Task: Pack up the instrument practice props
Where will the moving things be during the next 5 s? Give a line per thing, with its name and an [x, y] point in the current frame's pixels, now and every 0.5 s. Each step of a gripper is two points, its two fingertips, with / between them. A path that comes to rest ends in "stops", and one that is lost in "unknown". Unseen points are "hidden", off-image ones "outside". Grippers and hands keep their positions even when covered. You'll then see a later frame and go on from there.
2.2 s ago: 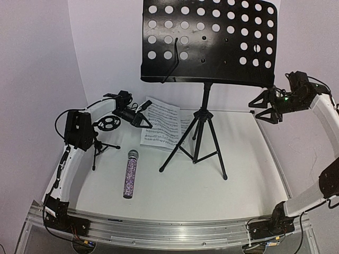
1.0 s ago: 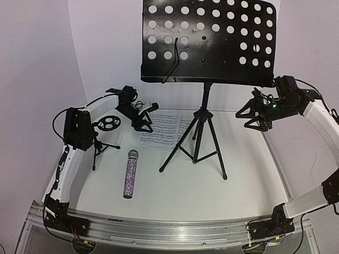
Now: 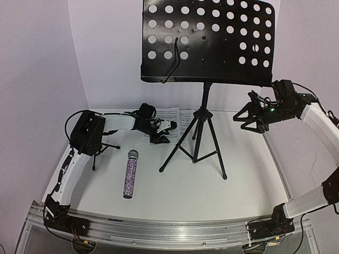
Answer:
robot's left gripper: [167, 135]/[167, 142] [167, 127]/[169, 137] [175, 111]/[175, 122] [188, 120]/[185, 132] [191, 129]/[191, 135] [195, 131]/[196, 132] [200, 132]/[201, 133] [199, 134]/[200, 135] stops
robot's right gripper: [234, 119]/[241, 127] [237, 123]/[246, 132] [237, 133]/[244, 143] [213, 133]/[219, 139] [206, 123]/[211, 130] [207, 115]/[212, 123] [209, 114]/[213, 122] [211, 114]/[215, 122] [208, 117]/[210, 122] [208, 117]/[210, 121] [210, 122]/[214, 120]

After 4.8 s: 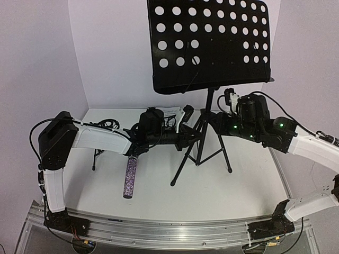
robot's right gripper: [210, 121]/[214, 121] [210, 122]/[213, 118] [214, 127]/[214, 127] [216, 134]/[227, 122] [212, 124]/[220, 132] [211, 117]/[211, 127] [212, 119]/[212, 122] [211, 121]/[214, 122] [210, 121]/[214, 118] [211, 121]/[213, 117] [213, 121]/[214, 116]

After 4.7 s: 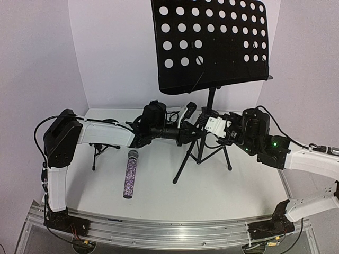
robot's right gripper: [212, 121]/[213, 117] [215, 122]/[214, 117] [217, 131]/[215, 113] [218, 126]/[236, 116] [213, 119]/[219, 129] [217, 115]/[219, 123] [214, 116]/[215, 122] [214, 117]/[216, 119] [212, 120]/[216, 117] [220, 131]/[234, 118] [224, 141]/[234, 133]

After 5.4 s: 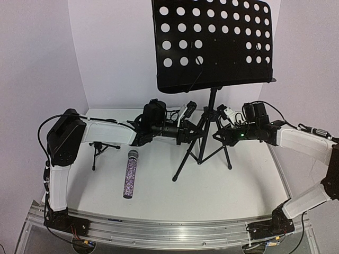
black perforated music stand: [213, 88] [212, 80] [208, 76] [211, 75] [215, 81] [220, 100] [217, 116] [212, 128] [210, 141] [207, 147] [210, 146]
robot's left gripper: [203, 133]/[203, 134] [201, 122]/[201, 123] [201, 113]/[202, 115] [204, 109]/[205, 110] [205, 110]/[206, 110] [206, 130]/[207, 130] [203, 145]/[204, 144] [200, 155]/[201, 155] [199, 162]/[200, 161] [197, 168]/[198, 167] [194, 165]/[200, 166]
robot's right gripper: [214, 136]/[218, 133] [209, 130]/[210, 129] [206, 121]/[207, 120] [205, 118]/[207, 118] [205, 119]/[207, 119] [205, 138]/[207, 139] [203, 152]/[204, 153] [200, 161]/[201, 162] [201, 166]/[202, 167] [200, 171]/[201, 172] [204, 167]/[205, 169]

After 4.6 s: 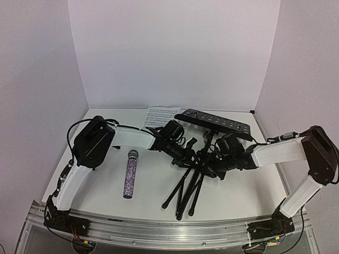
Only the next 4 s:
black perforated music stand: [206, 148] [211, 145] stops
robot's left gripper: [196, 168]/[200, 166] [191, 165]/[197, 166] [188, 174]/[191, 175] [190, 177]/[193, 178] [192, 159]/[196, 166] [158, 117]/[163, 130] [65, 103]/[78, 103] [63, 143]/[80, 141] [64, 146]/[80, 141]
robot's right gripper: [201, 170]/[202, 171] [204, 165]/[208, 169] [205, 162]/[209, 165] [207, 164]/[211, 167] [210, 145]/[219, 151] [229, 144]/[241, 148] [251, 152]/[263, 155] [268, 157]/[279, 160] [267, 158]/[279, 160]

